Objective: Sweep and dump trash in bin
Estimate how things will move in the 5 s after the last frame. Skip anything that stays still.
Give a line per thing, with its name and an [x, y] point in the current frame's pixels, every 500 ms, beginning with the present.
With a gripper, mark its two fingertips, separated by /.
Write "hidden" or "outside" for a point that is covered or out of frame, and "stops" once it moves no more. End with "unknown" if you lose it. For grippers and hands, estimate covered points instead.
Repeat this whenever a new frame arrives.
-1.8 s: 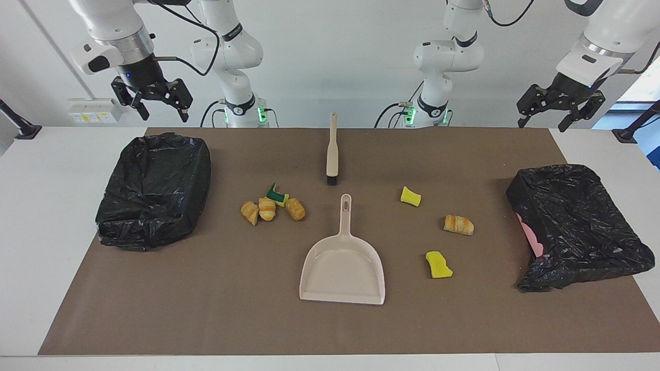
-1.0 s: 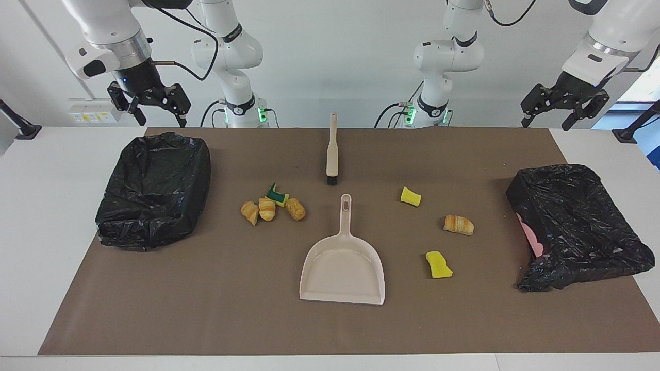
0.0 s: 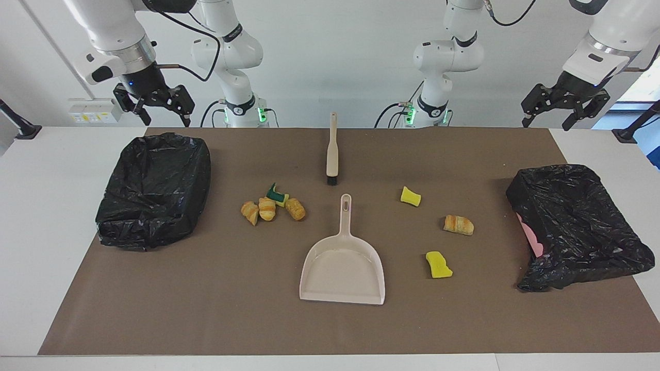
beige dustpan: [342, 264] [342, 264] [342, 264] [342, 264] [342, 264] [342, 264] [342, 264] [342, 264] [342, 264] [326, 265] [298, 222]
robot's left gripper: [527, 125]/[564, 127] [527, 125]/[564, 127] [527, 125]/[564, 127] [525, 125]/[563, 127] [483, 120]/[521, 126] [415, 105]/[448, 112] [362, 103]/[391, 107] [333, 110]/[358, 112] [321, 125]/[344, 127] stops
robot's right gripper: [150, 123]/[187, 125] [152, 124]/[188, 125] [169, 129]/[205, 130] [213, 156]/[247, 157] [272, 196]/[304, 200] [307, 215]/[338, 218] [322, 223]/[352, 226] [330, 223]/[359, 223] [338, 226]/[349, 226] [316, 229]/[327, 227] [273, 183]/[283, 178]

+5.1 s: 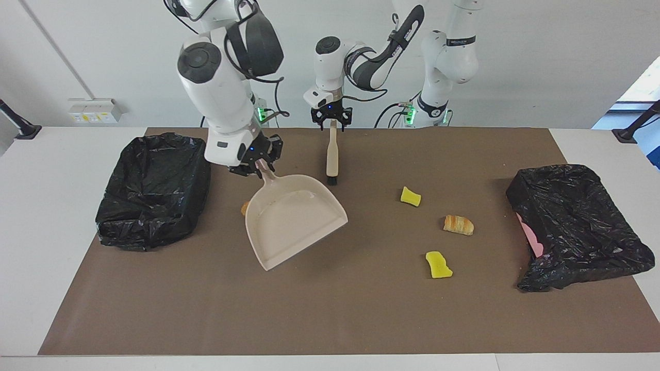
beige dustpan: [292, 212] [278, 189] [281, 190] [291, 192] [307, 194] [327, 196] [342, 199] [350, 198] stops
beige hand brush: [332, 153] [332, 153] [340, 156] [357, 167] [407, 193] [467, 217] [498, 223] [477, 210] [442, 192] [403, 182] [375, 179]
small yellow sponge piece: [410, 196] [410, 196] [410, 196] [410, 196] [410, 196] [410, 196] [410, 196] [410, 196] [406, 193] [390, 192] [356, 185]
striped bread roll: [459, 225] [459, 225] [459, 225] [459, 225] [459, 225] [459, 225] [459, 225] [459, 225] [429, 214] [395, 209] [355, 203]
robot's left gripper: [321, 129]/[342, 130] [326, 131]/[338, 131] [331, 132]/[338, 132] [347, 141]/[354, 141] [391, 164]/[398, 163] [450, 187]/[458, 186] [481, 191]/[489, 190] [464, 179]/[471, 178] [429, 164]/[436, 163] [390, 156]/[397, 155] [364, 151]/[371, 151]
robot's right gripper: [260, 175]/[270, 169] [237, 160]/[245, 153] [241, 165]/[248, 158] [253, 169]/[259, 161] [273, 174]/[279, 166] [294, 182]/[298, 175] [309, 185]/[313, 178] [317, 183]/[321, 176] stops

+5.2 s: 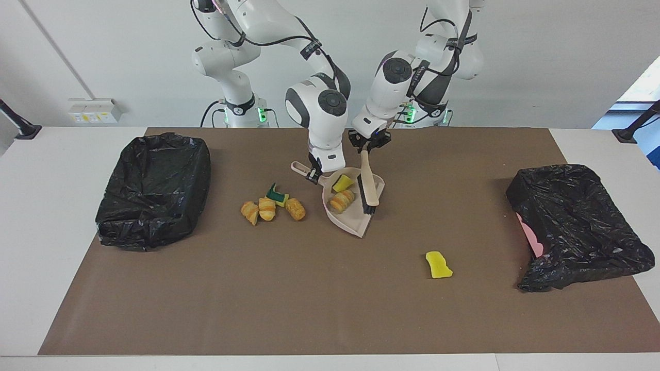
beige hand brush: [367, 179] [387, 197] [433, 234] [472, 267] [470, 274] [451, 259] [415, 229] [390, 203] [382, 188] [380, 185] [395, 184]
large yellow sponge piece: [438, 265] [438, 265] [438, 265] [438, 265] [437, 264] [428, 258] [393, 236] [365, 220] [354, 216] [357, 220] [351, 218]
robot's left gripper: [359, 152]/[366, 152] [379, 166]/[386, 167] [430, 201]/[438, 203] [477, 233]/[486, 235] [479, 240]/[488, 243] [464, 225]/[472, 229] [425, 199]/[432, 203] [402, 175]/[408, 179] [389, 155]/[395, 158] stops

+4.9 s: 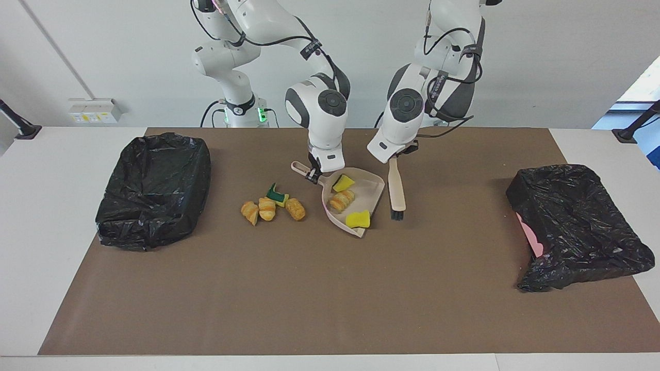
beige dustpan: [349, 198] [322, 189] [256, 183] [182, 173] [133, 159] [127, 150] [122, 151] [117, 151] [110, 125] [143, 116] [189, 138]
beige hand brush: [395, 185] [394, 179] [375, 161] [362, 147] [355, 142] stops
small yellow sponge piece: [343, 182] [319, 173] [256, 166] [186, 156] [135, 144] [136, 140] [144, 147] [169, 157] [178, 160] [178, 160] hidden
striped bread roll: [341, 201] [315, 192] [249, 186] [176, 178] [129, 165] [132, 158] [138, 165] [147, 175] [152, 179] stops
large yellow sponge piece: [358, 220] [330, 214] [260, 211] [186, 203] [146, 184] [153, 170] [163, 175] stops
robot's left gripper: [388, 156]/[396, 155] [381, 153]/[388, 151] [362, 135]/[369, 134] [352, 124]/[359, 124] [348, 118]/[354, 118] [346, 120]/[353, 120] [346, 122]/[352, 122] [337, 123]/[357, 121] [340, 139]/[367, 142] [393, 156]/[425, 162] [451, 144]/[488, 149]
robot's right gripper: [314, 183]/[318, 176] [288, 171]/[293, 164] [231, 157]/[238, 150] [143, 152]/[151, 144] [70, 142]/[77, 134] [81, 144]/[83, 135] [73, 143]/[74, 134] [67, 140]/[69, 131] [64, 102]/[69, 94] [94, 79]/[101, 72] [153, 103]/[164, 99]

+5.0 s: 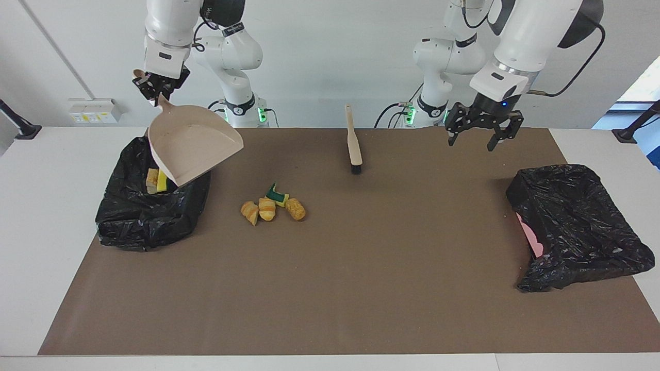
beige dustpan: [191, 139] [251, 191] [317, 234] [365, 254] [373, 256] stops
beige hand brush: [354, 142] [354, 142] [354, 142] hidden hidden hidden [354, 142] [354, 142] [354, 142] [344, 141] [333, 139]
robot's left gripper: [454, 144]/[490, 148] [478, 141]/[515, 145] [488, 133]/[525, 140] [493, 133]/[531, 140] [497, 132]/[536, 139] [494, 132]/[533, 139] [468, 143]/[506, 146] [406, 177]/[440, 179] [362, 206]/[392, 205] [352, 216]/[381, 215] [351, 219]/[376, 219]
robot's right gripper: [156, 105]/[166, 101] [227, 152]/[238, 150] [311, 196]/[322, 195] [354, 217]/[364, 217] [361, 218]/[372, 217] [352, 179]/[381, 176] [346, 134]/[372, 130] [338, 126]/[360, 121] [337, 121]/[357, 116] [342, 122]/[348, 121] [326, 118]/[333, 116]

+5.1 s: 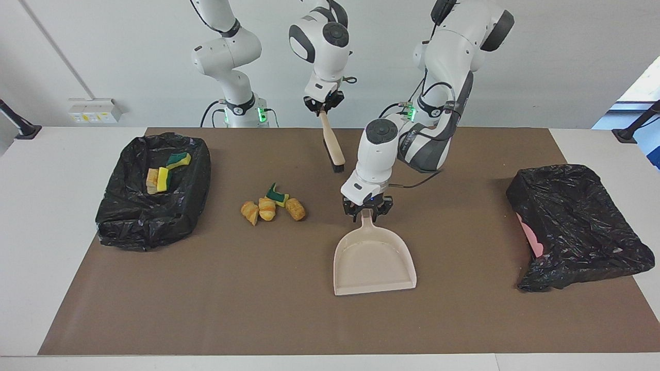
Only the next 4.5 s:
beige dustpan: [373, 256] [375, 260] [375, 256] [372, 250] [364, 218] [360, 212] [364, 210] [364, 208] [370, 204] [375, 196]
beige hand brush: [331, 139] [299, 150] [244, 172] [229, 182] [248, 202] [268, 196] [309, 183] [302, 171] [289, 158] [300, 165]
pointed croissant piece: [250, 212] [250, 212] [250, 212] [250, 212] [259, 212] [280, 208] [328, 203] [333, 207] [337, 203] [341, 197]
pale bread piece: [267, 208] [267, 208] [267, 208] [268, 208] [273, 209] [290, 205] [345, 195] [352, 195] [359, 190] [366, 183]
brown bread piece: [295, 209] [295, 209] [295, 209] [295, 209] [295, 209] [306, 207] [362, 196] [369, 198] [376, 194] [383, 187]
green and yellow sponge piece: [277, 195] [277, 195] [277, 195] [277, 195] [279, 194] [286, 190] [314, 179] [319, 177] stops
robot's left gripper: [354, 220]/[374, 220] [365, 225]/[376, 225] [384, 219]/[394, 222] [405, 212]/[412, 220] [395, 201]/[399, 209] [394, 197]/[397, 204] [393, 194]/[398, 206] [395, 196]/[398, 203] [401, 196]/[403, 203] [408, 188]/[409, 195]
robot's right gripper: [319, 115]/[326, 114] [294, 118]/[302, 117] [240, 140]/[248, 140] [223, 164]/[231, 164] [244, 171]/[251, 171] [285, 166]/[292, 165] [318, 163]/[325, 161] [302, 141]/[309, 140] [276, 128]/[283, 128] [299, 139]/[306, 139]

